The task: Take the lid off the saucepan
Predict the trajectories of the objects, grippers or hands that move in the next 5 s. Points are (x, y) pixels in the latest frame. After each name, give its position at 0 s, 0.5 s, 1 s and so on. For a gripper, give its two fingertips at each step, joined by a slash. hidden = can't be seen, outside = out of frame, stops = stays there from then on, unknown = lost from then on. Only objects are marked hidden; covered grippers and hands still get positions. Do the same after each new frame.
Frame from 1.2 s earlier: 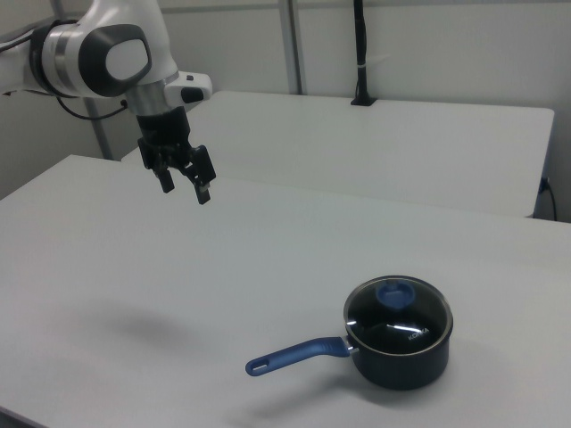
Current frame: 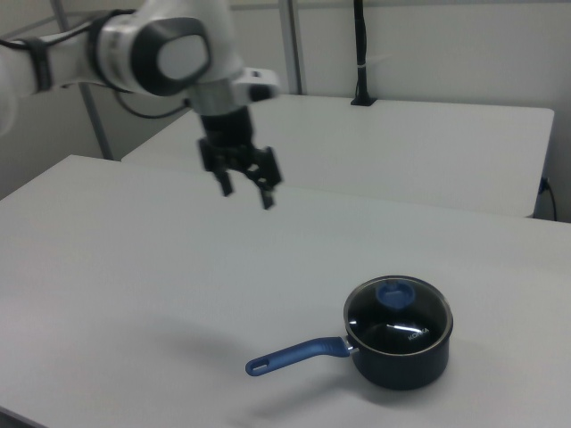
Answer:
glass lid with blue knob: (398, 314) (398, 314) (398, 314) (398, 314) (385, 299) (371, 284) (333, 275) (258, 277) (199, 279) (204, 282) (209, 286)
gripper: (269, 206)/(232, 195) (364, 251)/(334, 227) (395, 292)/(389, 256) (405, 311)/(400, 275) (405, 317)/(401, 286) (407, 308)/(402, 287) (339, 253)/(327, 238) (246, 249)/(232, 242) (216, 277)/(201, 272) (221, 276)/(199, 268) (209, 231)/(181, 225)

